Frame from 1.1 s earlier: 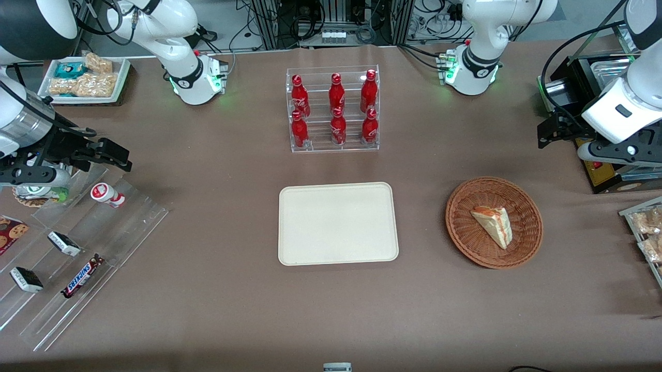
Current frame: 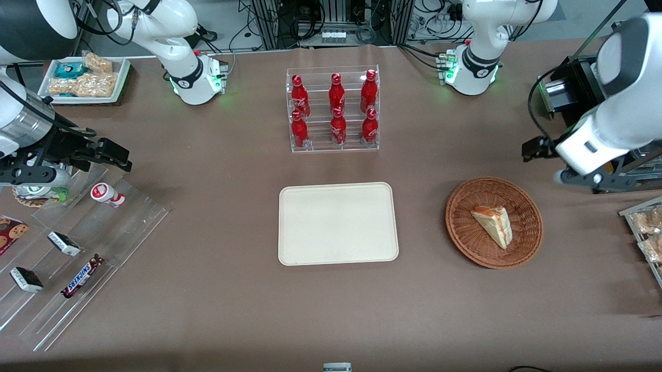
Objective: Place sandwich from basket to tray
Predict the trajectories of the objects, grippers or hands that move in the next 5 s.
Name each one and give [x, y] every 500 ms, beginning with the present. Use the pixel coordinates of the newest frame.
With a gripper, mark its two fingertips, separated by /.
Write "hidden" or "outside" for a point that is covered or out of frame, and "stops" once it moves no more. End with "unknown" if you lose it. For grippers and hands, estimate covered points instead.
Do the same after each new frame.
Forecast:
triangular sandwich: [494, 224] [494, 224] [494, 224] [495, 225] [496, 227] [458, 229] [394, 227] [346, 223] [342, 224] stops
gripper: [527, 158]/[566, 162] [502, 193]/[536, 195] [495, 210]/[520, 198] [492, 225]/[508, 205] [495, 224]/[501, 216] [464, 222]/[468, 219] [384, 213]/[388, 211] [341, 209]/[346, 208] [338, 214]/[345, 213] [341, 216]/[371, 209] [390, 203]/[424, 193]

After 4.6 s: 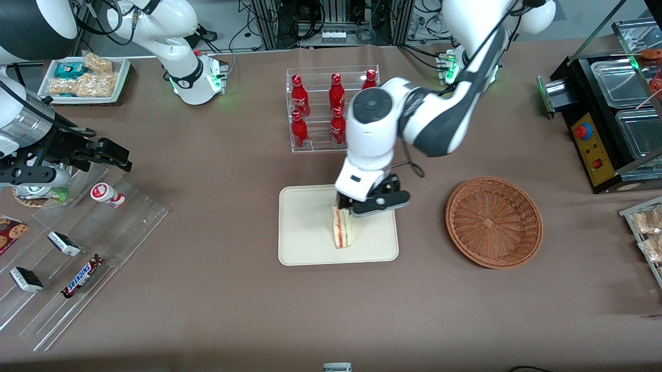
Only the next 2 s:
gripper: [351, 212]/[383, 204] [403, 205]/[438, 195] [473, 194]/[510, 187] [528, 166]/[568, 167] [554, 151]/[598, 153]

